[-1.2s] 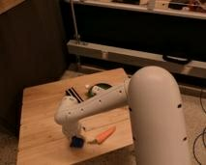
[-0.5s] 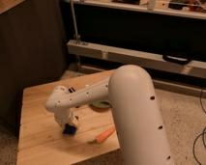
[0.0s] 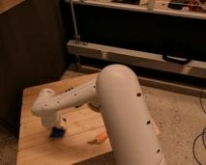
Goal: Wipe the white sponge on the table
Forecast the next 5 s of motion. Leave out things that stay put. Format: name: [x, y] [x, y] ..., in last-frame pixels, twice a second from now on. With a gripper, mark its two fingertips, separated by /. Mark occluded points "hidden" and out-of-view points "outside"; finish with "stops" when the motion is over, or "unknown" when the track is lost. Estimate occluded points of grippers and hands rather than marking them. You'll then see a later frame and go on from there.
blue and white sponge: [58, 132] [44, 142] [46, 152] [55, 158] [65, 153] [73, 142] [74, 133] [71, 129] [65, 129] [47, 134] [39, 143]
robot's right gripper: [55, 130]/[52, 131] [39, 141]/[36, 141] [39, 151]/[36, 152] [51, 159]/[48, 160] [59, 154]/[57, 155] [70, 140]/[67, 141] [74, 130]/[72, 131] [67, 127]/[64, 128] [64, 128]/[61, 128] [40, 129]/[37, 130] [30, 143]/[27, 145]

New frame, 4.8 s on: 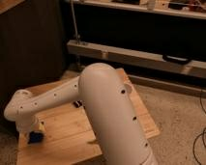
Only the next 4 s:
blue and white sponge: [36, 137] [43, 152] [57, 161] [68, 151] [74, 144] [72, 137] [69, 130] [60, 129] [51, 135]
robot's right gripper: [32, 136]/[29, 137] [38, 152]/[35, 153] [51, 162]/[48, 163] [63, 153]/[60, 153] [71, 142]/[69, 143] [68, 136]/[66, 136] [66, 129]/[64, 129] [57, 128]/[55, 128] [48, 134]/[44, 135]

